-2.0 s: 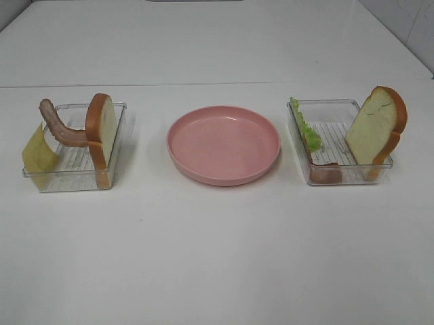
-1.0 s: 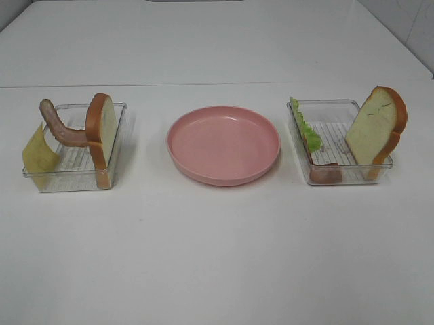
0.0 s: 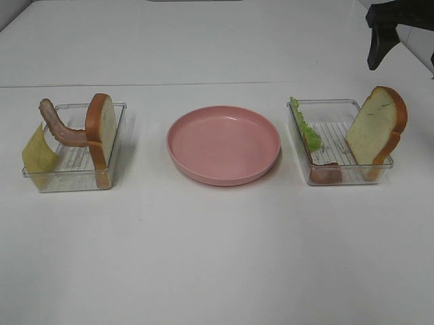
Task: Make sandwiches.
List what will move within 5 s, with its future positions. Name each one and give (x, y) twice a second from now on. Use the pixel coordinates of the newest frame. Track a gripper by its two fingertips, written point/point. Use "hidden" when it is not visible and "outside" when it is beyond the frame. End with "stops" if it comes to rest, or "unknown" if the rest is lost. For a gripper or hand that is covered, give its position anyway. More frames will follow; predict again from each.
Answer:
white bread slice: (376, 133) (376, 133) (376, 133) (376, 133) (383, 114) (391, 95) (335, 43) (242, 64) (216, 115) (211, 134) (216, 136)
right black gripper: (372, 70)/(433, 76) (375, 113)/(433, 115) (355, 133)/(401, 137) (372, 131)/(388, 131) (378, 113)/(394, 113) (385, 95)/(400, 94) (329, 39)/(343, 42) (237, 61)/(250, 67) (213, 111)/(224, 118) (202, 123)/(225, 136) (200, 119)/(242, 139)

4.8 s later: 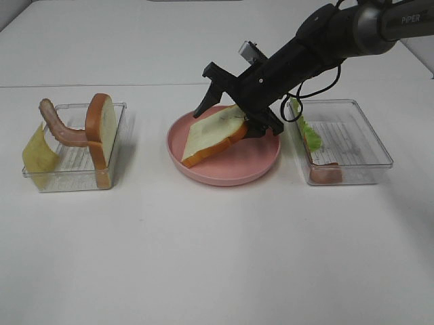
white bread slice: (214, 135) (219, 137) (224, 142) (227, 147) stops
green lettuce leaf: (305, 128) (305, 128) (305, 128) (305, 128) (305, 128) (305, 128) (305, 127) (303, 117) (280, 93) (217, 76) (191, 110)
right black gripper: (195, 117)/(236, 139) (207, 121)/(251, 139) (228, 96)/(274, 108) (253, 75)/(301, 81) (284, 81)/(332, 82) (282, 108)/(324, 109) (290, 119)/(311, 119) (298, 111)/(302, 110) (278, 86)/(282, 86) (216, 67)/(219, 68) (189, 101)/(192, 102)

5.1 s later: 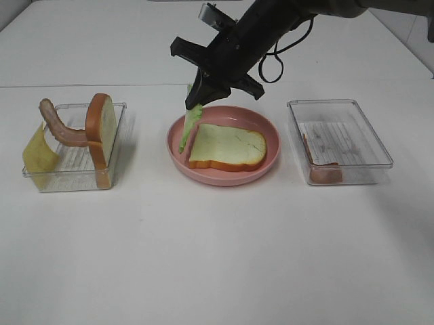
green lettuce leaf: (191, 118) (212, 131) (220, 137) (223, 142) stops
straight-edged brown bacon strip: (318, 166) (318, 166) (318, 166) (318, 166) (318, 166) (318, 166) (318, 166) (318, 166) (318, 166) (319, 166) (307, 115)
right black gripper: (187, 109)/(191, 110) (220, 122)/(224, 121) (219, 121)/(245, 120) (215, 111)/(269, 107) (234, 93)/(291, 86) (257, 124)/(314, 118) (279, 155)/(337, 149) (291, 161)/(335, 156) (300, 160)/(327, 156) (309, 159)/(317, 158) (305, 108)/(308, 107)

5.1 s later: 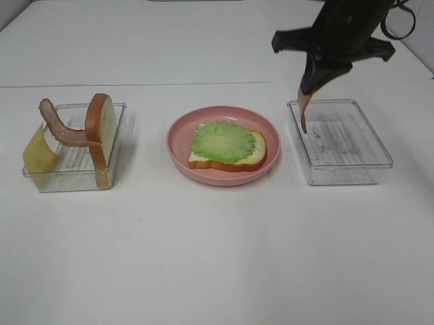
straight-edged brown bacon strip: (304, 102) (217, 64) (180, 117) (196, 124) (211, 131) (221, 137) (226, 142) stops
right black gripper: (303, 95)/(307, 94) (220, 51)/(223, 52) (180, 108)/(184, 109) (202, 116)/(206, 116) (224, 124)/(228, 123) (226, 127)/(245, 125) (216, 132)/(264, 125) (243, 129)/(299, 122) (305, 113)/(367, 108) (351, 99)/(420, 96) (387, 115)/(433, 112)

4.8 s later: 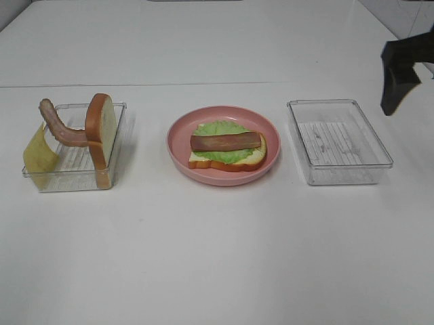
left black gripper: outside outside outside outside outside outside outside outside (4, 90)/(65, 89) (10, 101)/(70, 101) (20, 115)/(73, 116)

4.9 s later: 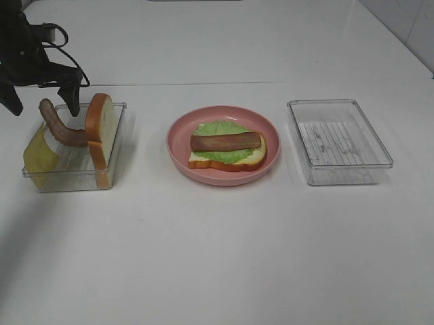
wavy pinkish bacon strip: (62, 128) (62, 128) (63, 128) (64, 129) (58, 104) (52, 46) (95, 0) (256, 21) (276, 64) (278, 111) (259, 135)
left black gripper: (18, 115)/(75, 116) (29, 116)/(64, 117) (40, 117)/(56, 118) (47, 118)/(52, 117) (39, 89)/(43, 88) (28, 43)/(33, 41) outside outside (288, 79)/(291, 76) (276, 97)/(280, 94) (253, 122)/(256, 120)

